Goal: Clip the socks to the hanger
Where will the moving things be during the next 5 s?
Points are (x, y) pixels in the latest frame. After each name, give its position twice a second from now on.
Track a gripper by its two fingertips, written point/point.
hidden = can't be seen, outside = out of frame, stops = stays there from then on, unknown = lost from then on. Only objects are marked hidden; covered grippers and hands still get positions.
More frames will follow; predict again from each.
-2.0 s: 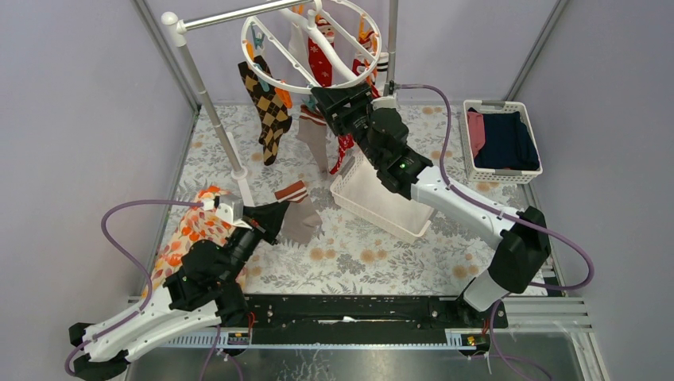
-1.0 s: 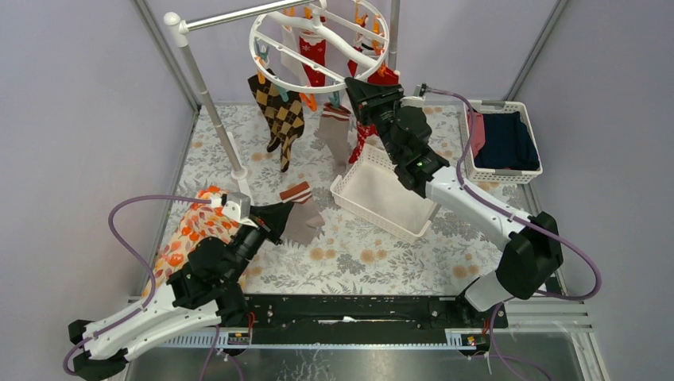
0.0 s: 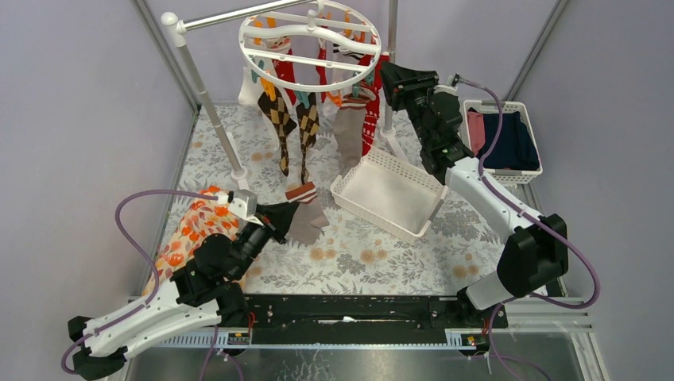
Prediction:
grey sock with red striped cuff: (306, 215) (307, 214) (308, 212) (314, 205) (315, 202) (317, 205) (330, 220) (337, 221) (335, 224) (344, 213) (359, 194)
orange clothes clip: (335, 99) (333, 100) (327, 100) (325, 100) (321, 100) (316, 101) (314, 101) (315, 101) (317, 101) stops
robot's left gripper: (299, 203)/(299, 203) (301, 203)/(301, 203) (301, 200)/(301, 200) (309, 191)/(309, 191) (305, 183)/(305, 183) (311, 192)/(311, 192) (326, 209)/(326, 209) (332, 211)/(332, 211) (332, 210)/(332, 210) (326, 196)/(337, 217) (304, 148)/(327, 157)
robot's right gripper: (384, 62)/(382, 69) (382, 64)/(381, 72) (374, 97)/(382, 95) (332, 148)/(350, 125) (306, 144)/(327, 124) (332, 170)/(358, 134) (340, 229)/(352, 193) (338, 229)/(346, 200) (341, 216)/(342, 211) (348, 206)/(348, 206) (362, 183)/(362, 183)

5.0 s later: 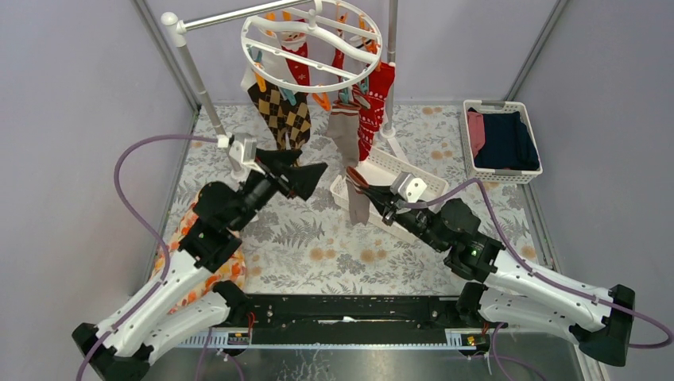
grey sock with red striped cuff: (358, 196) (368, 178) (365, 174) stops
robot's left gripper: (304, 151)/(327, 162) (304, 126)/(321, 122) (308, 110)/(325, 107) (315, 102)/(335, 101) (315, 94)/(333, 92) (319, 93)/(335, 92) (316, 90)/(330, 88) (314, 89)/(330, 86) stops
robot's right gripper: (361, 184)/(361, 184) (372, 158)/(372, 158) stops

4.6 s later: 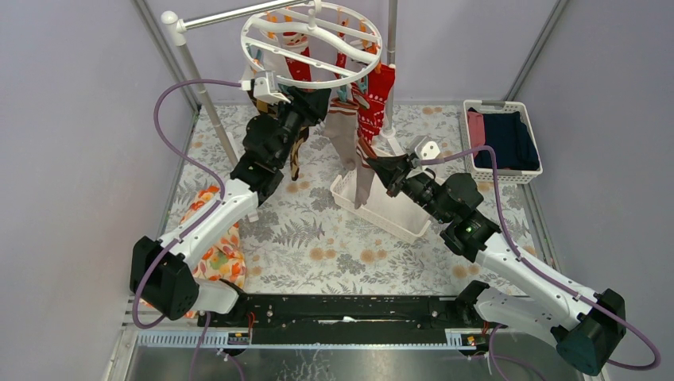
grey sock with red striped cuff: (364, 173) (364, 173) (363, 174) (359, 171) (349, 163) (338, 155) (337, 150) (335, 145) stops
robot's left gripper: (315, 88)/(326, 86) (316, 87)/(325, 85) (316, 87)/(323, 86) (316, 88)/(322, 87) (316, 90)/(321, 88) (316, 90)/(321, 88) (315, 89)/(320, 87) (315, 89)/(320, 87) (314, 92)/(319, 90) stops
robot's right gripper: (368, 157)/(368, 157) (368, 158)/(368, 158) (368, 158)/(368, 158) (362, 156)/(362, 156) (350, 140)/(350, 140) (338, 137)/(338, 137) (336, 127)/(336, 127) (332, 125)/(332, 125) stops

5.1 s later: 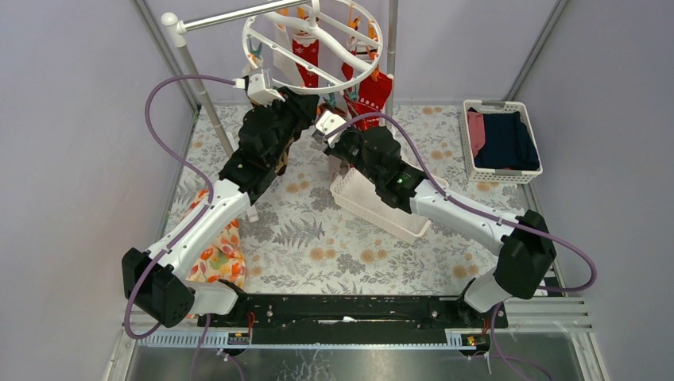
robot's left gripper: (309, 95)/(314, 93) (308, 96)/(314, 94) (308, 96)/(314, 94) (308, 96)/(314, 94) (309, 96)/(314, 94) (305, 97)/(318, 93) (289, 116)/(314, 111) (270, 155)/(294, 169) (258, 167)/(280, 187) (251, 168)/(276, 188) (231, 143)/(265, 150)
robot's right gripper: (326, 124)/(326, 124) (321, 122)/(321, 122) (320, 122)/(320, 122) (320, 121)/(320, 121) (319, 116)/(319, 116) (316, 118)/(320, 113) (323, 144)/(343, 120) (368, 165)/(397, 139) (385, 164)/(417, 150) (401, 156)/(433, 147) (444, 116)/(487, 122)

